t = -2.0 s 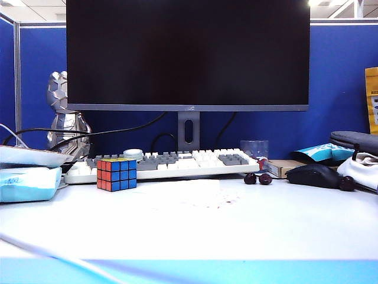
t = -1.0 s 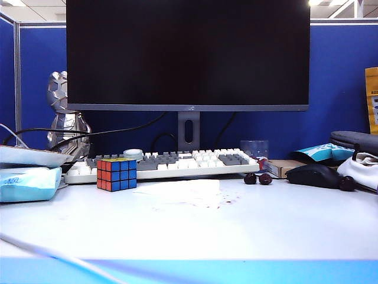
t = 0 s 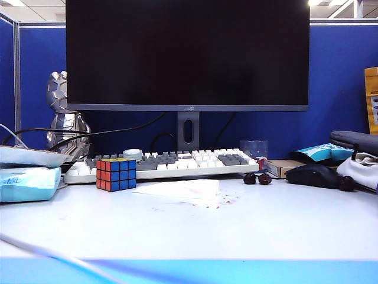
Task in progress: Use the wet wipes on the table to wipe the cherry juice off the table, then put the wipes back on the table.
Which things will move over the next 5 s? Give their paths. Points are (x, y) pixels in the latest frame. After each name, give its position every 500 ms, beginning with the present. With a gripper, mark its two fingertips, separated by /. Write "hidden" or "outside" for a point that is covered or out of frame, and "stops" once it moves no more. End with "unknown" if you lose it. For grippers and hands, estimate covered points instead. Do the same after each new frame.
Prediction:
white wet wipe: (184, 189) (184, 189) (184, 189) (184, 189) (186, 189) (190, 189) (199, 188) (200, 188) (200, 188) (200, 188) (247, 188)
robot's right gripper: outside (201, 42)/(201, 42) (187, 126)/(188, 126) (181, 154)/(194, 155) (177, 184)/(192, 181) (196, 189)/(196, 189) (213, 188)/(213, 188) (190, 158)/(202, 154) (202, 174)/(215, 169) (202, 189)/(212, 186) (245, 192)/(246, 192)

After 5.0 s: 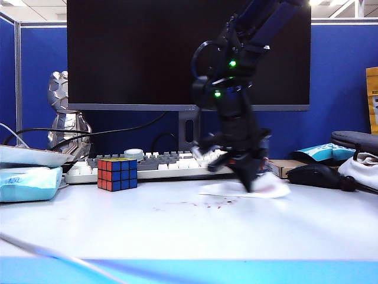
white wet wipe: (248, 188) (215, 194) (215, 192) (168, 204) (125, 210) (86, 214) (139, 209) (112, 205) (86, 204) (108, 204) (59, 222)
robot's right gripper: (246, 192)/(247, 192) (205, 210)/(206, 210) (239, 193)/(240, 193) (176, 209)/(176, 209) (166, 204)/(166, 204) (120, 205)/(121, 205) (116, 228)/(117, 228) (173, 198)/(174, 197) (80, 201)/(81, 201) (119, 204)/(120, 204) (56, 225)/(57, 225)

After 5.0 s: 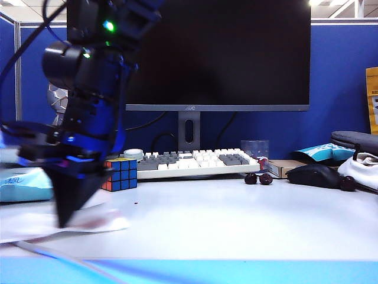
white wet wipe: (58, 222) (168, 194) (263, 183) (210, 190) (194, 200) (183, 212) (244, 190) (282, 184) (280, 180) (281, 183) (251, 189)
robot's right gripper: (57, 225)/(57, 225) (173, 202)/(173, 201) (270, 191)/(270, 190) (212, 197)/(213, 197) (212, 207)/(212, 207) (190, 225)/(191, 225) (248, 198)/(248, 198) (317, 193)/(318, 193) (266, 190)/(267, 190) (311, 191)/(312, 190) (245, 200)/(245, 200)

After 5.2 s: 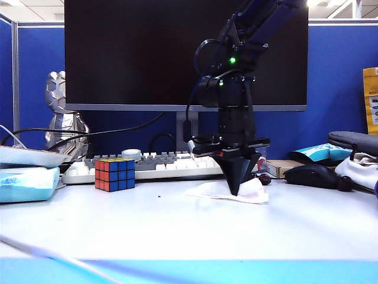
white wet wipe: (230, 191) (211, 194) stops
robot's right gripper: (231, 201)/(232, 201) (210, 190)/(222, 189) (208, 123)/(209, 123) outside outside outside outside outside outside outside outside

